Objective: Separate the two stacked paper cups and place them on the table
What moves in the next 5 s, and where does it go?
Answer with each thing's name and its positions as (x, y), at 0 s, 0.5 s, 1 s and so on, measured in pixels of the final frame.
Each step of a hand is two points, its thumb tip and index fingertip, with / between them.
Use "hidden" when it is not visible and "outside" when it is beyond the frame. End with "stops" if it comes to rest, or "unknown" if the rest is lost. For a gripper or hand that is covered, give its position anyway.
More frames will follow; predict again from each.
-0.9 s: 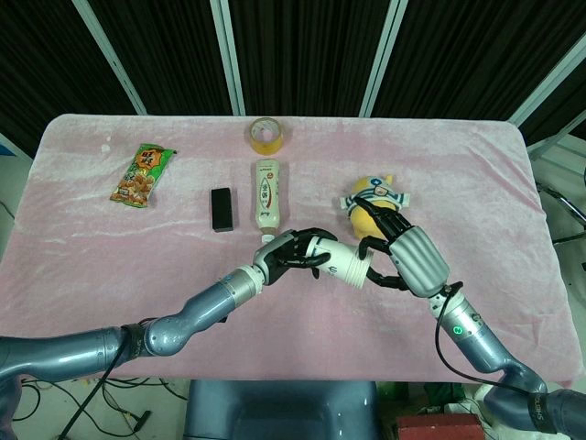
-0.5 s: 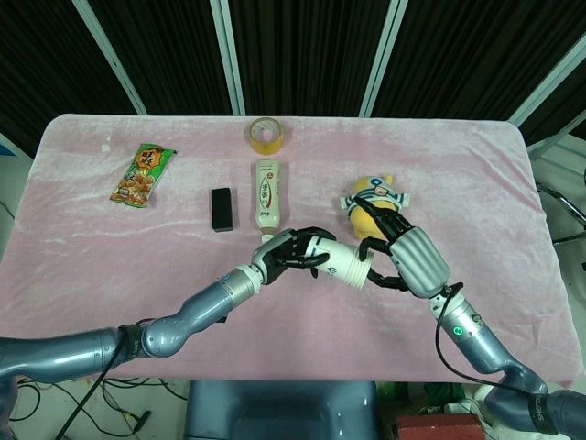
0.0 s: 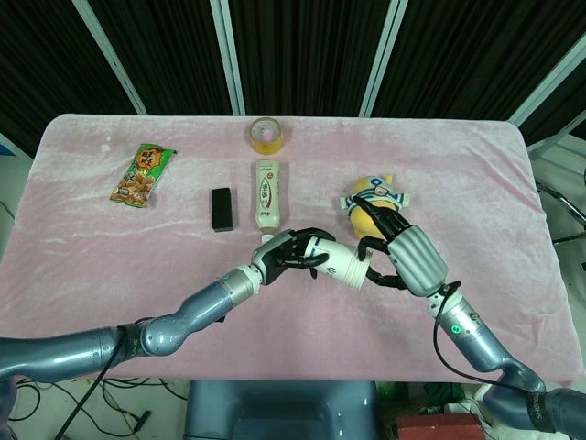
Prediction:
white paper cup: (332, 258) (334, 259) (311, 247) (268, 245) (223, 255) (195, 284) (193, 299) stops
stack of white paper cups: (342, 261) (343, 263) (356, 260) (379, 267) (397, 295) (401, 302) (397, 300) (391, 289) stops
left robot hand: (327, 257)/(334, 239) (329, 258)/(336, 241) (304, 245)/(312, 227) (265, 248)/(272, 226) (223, 266)/(233, 240) (208, 278)/(220, 250) (210, 278)/(225, 240) (211, 276)/(228, 232) (197, 263)/(213, 215) (142, 271)/(147, 215) (89, 295)/(81, 232)
right robot hand: (366, 271)/(361, 258) (368, 272)/(363, 259) (382, 269)/(380, 256) (403, 271)/(401, 259) (414, 291)/(411, 281) (409, 295)/(407, 286) (402, 291)/(401, 283) (397, 290)/(383, 246) (426, 266)/(418, 207) (478, 288)/(484, 228) (509, 317)/(523, 258)

